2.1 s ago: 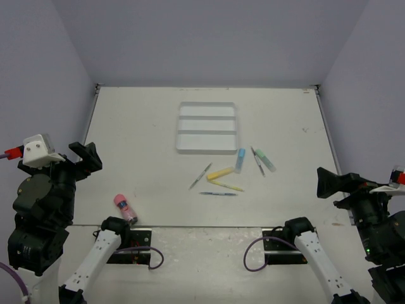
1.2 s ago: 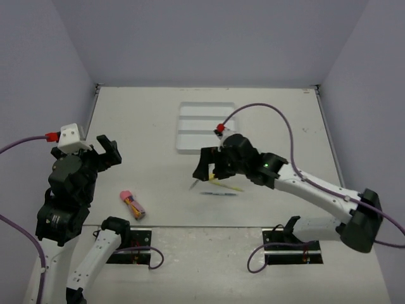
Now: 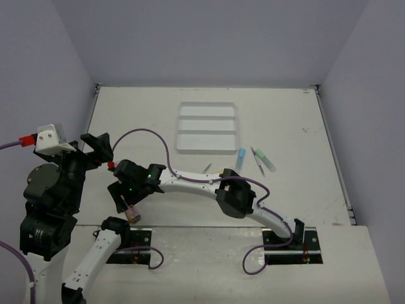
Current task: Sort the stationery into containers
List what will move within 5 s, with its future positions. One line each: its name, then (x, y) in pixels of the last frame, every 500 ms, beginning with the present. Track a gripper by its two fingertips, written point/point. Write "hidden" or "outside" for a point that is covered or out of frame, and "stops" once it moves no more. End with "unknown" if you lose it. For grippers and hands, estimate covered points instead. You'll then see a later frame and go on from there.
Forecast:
pink-capped tube: (128, 209) (135, 205) (172, 167) (191, 129) (208, 96) (214, 105) (216, 106) (214, 107) (209, 110) stops
robot's left gripper: (77, 140)/(107, 133) (86, 141)/(114, 135) (92, 150)/(119, 144) (106, 152)/(130, 146) (110, 149)/(135, 145) (112, 148)/(136, 144) (112, 148)/(136, 144) (111, 148)/(136, 144) (111, 149)/(135, 144) (116, 149)/(140, 145) (118, 149)/(142, 146)
robot's right gripper: (119, 212)/(132, 203) (134, 208)/(142, 202) (168, 170)/(176, 167) (207, 100)/(212, 107) (205, 92)/(207, 101) (211, 101)/(212, 110) (213, 103)/(213, 112) (210, 95)/(213, 110) (227, 85)/(235, 101) (265, 148)/(281, 150) (266, 153)/(280, 153)

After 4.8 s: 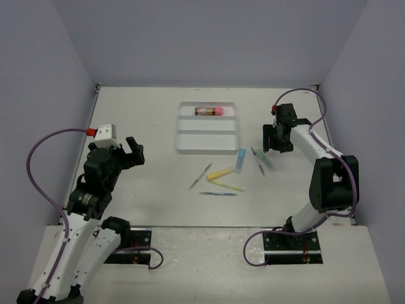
green highlighter: (265, 160) (266, 159) (267, 158) (269, 154) hidden hidden (213, 121) (213, 120) hidden (213, 120) (213, 120)
robot's left gripper: (118, 149)/(142, 146) (118, 149)/(142, 146) (117, 149)/(141, 146) (117, 149)/(141, 146) (117, 149)/(141, 146) (117, 149)/(141, 146) (118, 149)/(142, 146) (175, 143)/(196, 151) (217, 162)/(224, 171) (217, 167)/(224, 176) (220, 172)/(222, 174)
robot's right gripper: (266, 151)/(280, 151) (264, 161)/(276, 160) (266, 159)/(269, 159) (268, 155)/(271, 155) (219, 120)/(222, 116) (217, 116)/(218, 112) (214, 120)/(217, 111) (257, 112)/(270, 111) (271, 141)/(284, 142) (270, 143)/(284, 143) (267, 144)/(279, 143)

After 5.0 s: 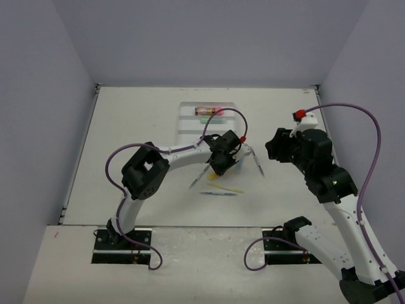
orange-yellow highlighter: (221, 173) hidden hidden hidden hidden (211, 128) (211, 128) (211, 128) (211, 128) hidden (211, 128)
robot's left gripper: (220, 172)/(222, 174) (219, 141)/(220, 144) (211, 113)/(212, 116) (211, 112)/(212, 132) (234, 99)/(248, 117) (237, 155)/(243, 159) (238, 159)/(244, 162) (241, 159)/(242, 160) (220, 106)/(220, 108) (216, 119)/(215, 123) (212, 112)/(214, 132)
robot's right gripper: (267, 144)/(279, 143) (265, 143)/(277, 143) (261, 146)/(272, 144) (260, 147)/(271, 146) (266, 145)/(276, 144) (270, 144)/(280, 144) (270, 144)/(280, 144) (270, 144)/(280, 144) (266, 143)/(276, 142) (261, 143)/(271, 142) (257, 150)/(266, 151)

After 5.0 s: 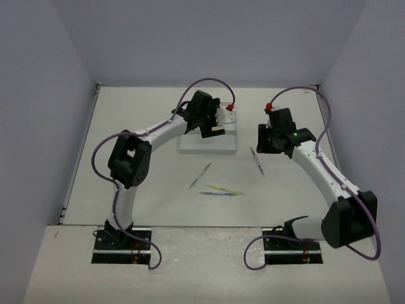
thin grey pen: (258, 161) (258, 161) (258, 162) (258, 162) (241, 141) (211, 136) (207, 140) hidden hidden hidden (204, 148)
robot's left gripper: (211, 111)/(214, 131) (186, 84)/(207, 98) (191, 115)/(210, 124) (181, 110)/(202, 119) (168, 117)/(190, 126) (152, 132)/(175, 141) (163, 148)/(182, 159) (196, 167)/(207, 175) (202, 171)/(205, 173) (203, 171)/(203, 171) (212, 134)/(212, 135)
robot's right gripper: (257, 149)/(265, 149) (258, 161)/(263, 161) (257, 161)/(260, 161) (257, 160)/(258, 160) (242, 137)/(243, 137) (204, 132)/(205, 131) (207, 138)/(211, 129) (250, 138)/(263, 134) (256, 145)/(268, 142) (260, 145)/(272, 143) (260, 146)/(271, 143)

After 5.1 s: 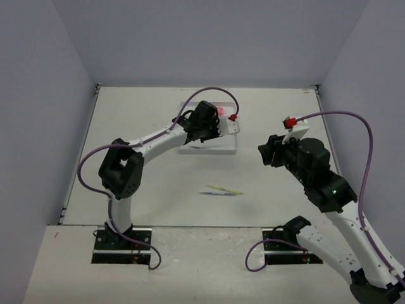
thin yellow pen: (225, 189) (225, 189) (225, 189) (225, 189) (224, 186) (224, 176) hidden hidden (208, 140) stops
thin blue pen: (218, 194) (218, 194) (218, 194) (218, 195) (218, 203) (217, 214) (216, 224) (216, 226) (216, 226) (216, 226) (218, 221)
robot's left gripper: (211, 133)/(211, 133) (211, 124)/(213, 145) (144, 110)/(170, 115) (152, 136)/(175, 144) (146, 136)/(170, 144) (143, 152)/(166, 160) (144, 154)/(166, 162) (158, 152)/(178, 163) (214, 200)/(220, 221) (216, 212)/(219, 228) (219, 220)/(219, 221)
robot's right gripper: (260, 146)/(271, 143) (248, 153)/(259, 149) (220, 188)/(225, 182) (219, 190)/(223, 185) (220, 184)/(221, 184) (215, 155)/(216, 154) (204, 132)/(205, 130) (214, 131)/(217, 124) (265, 131)/(280, 128) (262, 135)/(277, 133) (263, 136)/(277, 133)

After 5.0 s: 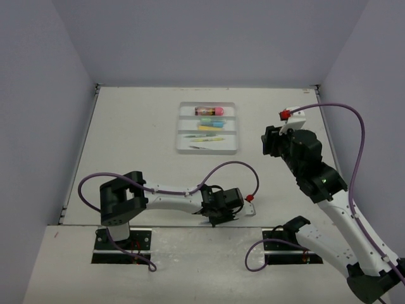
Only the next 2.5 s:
thin blue pen: (218, 221) hidden hidden (208, 145) stops
robot's left gripper: (219, 220)/(219, 221) (212, 181)/(212, 181) (210, 128)/(210, 128) (208, 130)/(209, 143) (170, 107)/(191, 120) (119, 144)/(145, 141)
robot's right gripper: (263, 136)/(277, 133) (283, 131)/(297, 131) (283, 130)/(297, 130) (279, 132)/(294, 132) (270, 132)/(296, 133) (276, 147)/(301, 150)

